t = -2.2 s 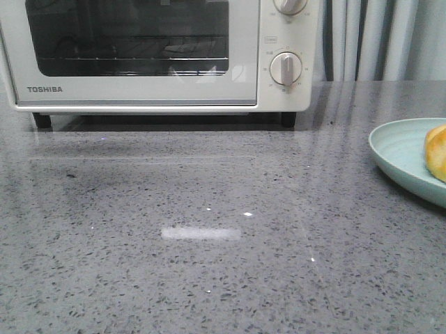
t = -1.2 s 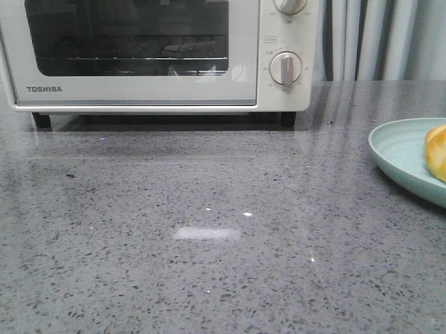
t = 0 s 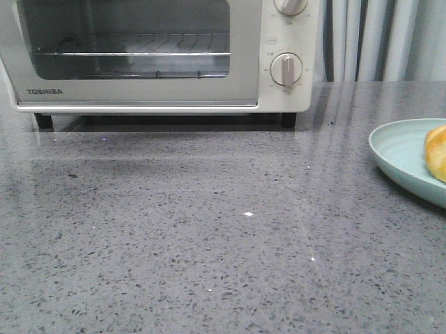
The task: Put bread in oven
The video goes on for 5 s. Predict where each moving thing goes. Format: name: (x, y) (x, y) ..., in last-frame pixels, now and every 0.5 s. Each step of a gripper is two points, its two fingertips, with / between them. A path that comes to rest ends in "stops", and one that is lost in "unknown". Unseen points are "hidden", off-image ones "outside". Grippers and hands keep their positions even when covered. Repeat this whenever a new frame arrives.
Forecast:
toaster oven door: (130, 53) (129, 138) stops
golden croissant bread: (438, 153) (438, 153) (438, 153) (438, 153) (438, 153) (438, 153) (439, 147) (423, 116) (360, 39) (277, 23) (219, 28)
black robot gripper: outside outside outside outside outside outside outside outside outside (227, 4)/(223, 3) (208, 2)/(204, 1)

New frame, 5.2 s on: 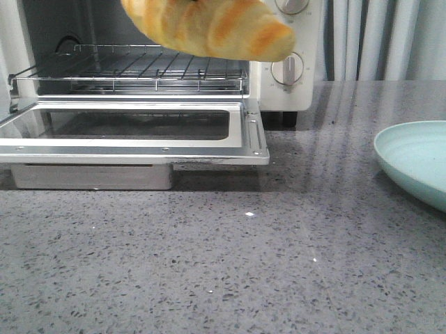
golden croissant bread: (206, 25) (191, 36) (176, 47) (170, 47) (170, 48) (172, 51) stops
black robot gripper: (194, 1)/(192, 0) (179, 16)/(178, 14) (164, 31)/(165, 27) (158, 34)/(160, 30) (154, 38)/(161, 32) (148, 45)/(164, 36) (136, 20)/(148, 11) outside outside outside outside

